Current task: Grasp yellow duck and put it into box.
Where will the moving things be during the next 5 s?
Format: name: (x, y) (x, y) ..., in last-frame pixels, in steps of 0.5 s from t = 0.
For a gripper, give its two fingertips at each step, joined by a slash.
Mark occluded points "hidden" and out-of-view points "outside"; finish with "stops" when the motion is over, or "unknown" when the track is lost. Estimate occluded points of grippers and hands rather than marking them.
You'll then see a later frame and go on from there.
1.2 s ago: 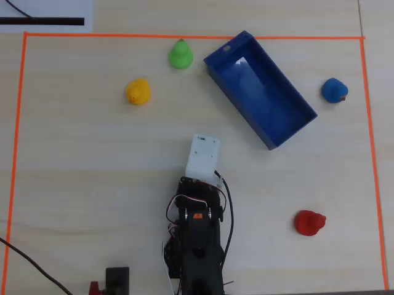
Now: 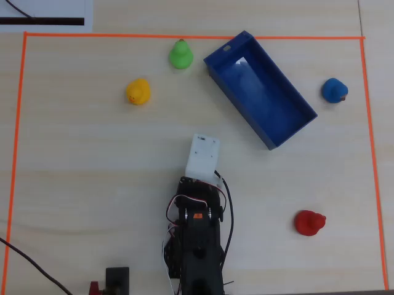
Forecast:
yellow rubber duck: (139, 92) (139, 92) (139, 92) (139, 92) (139, 92) (139, 92) (139, 92) (139, 92) (139, 92) (142, 90) (149, 88)
gripper: (195, 182)/(192, 181) (195, 182)/(192, 181) (195, 182)/(192, 181) (195, 182)/(192, 181) (195, 182)/(195, 181) (183, 148)/(157, 141) (162, 127)/(125, 108) (151, 115)/(115, 97) (143, 108)/(107, 92) (150, 100)/(114, 86) (150, 94)/(144, 92)

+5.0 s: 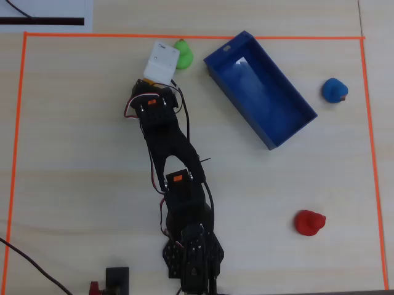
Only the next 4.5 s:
yellow rubber duck: (149, 88) (191, 89) (260, 90) (246, 77) (247, 70) (244, 73) (236, 73) stops
gripper: (150, 94)/(144, 92) (191, 81)/(187, 79) (264, 92)/(260, 90) (242, 82)/(238, 79) (252, 72)/(249, 70) (259, 73)/(239, 59) (205, 112)/(205, 112) (189, 159)/(189, 159) (188, 175)/(188, 175) (190, 181)/(190, 181)

